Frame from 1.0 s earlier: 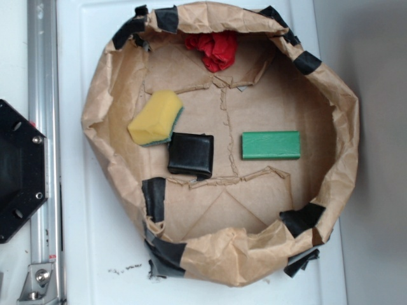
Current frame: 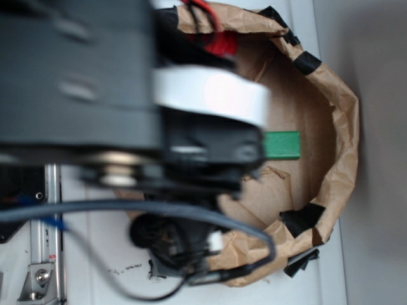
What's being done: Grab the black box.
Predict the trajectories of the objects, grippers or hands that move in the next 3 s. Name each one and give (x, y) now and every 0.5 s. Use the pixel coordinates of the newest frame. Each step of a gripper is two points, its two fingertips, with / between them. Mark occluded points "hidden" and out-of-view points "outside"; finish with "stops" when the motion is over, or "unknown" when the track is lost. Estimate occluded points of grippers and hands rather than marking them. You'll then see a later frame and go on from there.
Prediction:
robot gripper: (181, 226)/(184, 95) (185, 210)/(185, 101) (178, 197)/(178, 95) (185, 194)/(186, 99) (191, 191)/(194, 103) (195, 187)/(197, 111) (196, 183)/(197, 121)

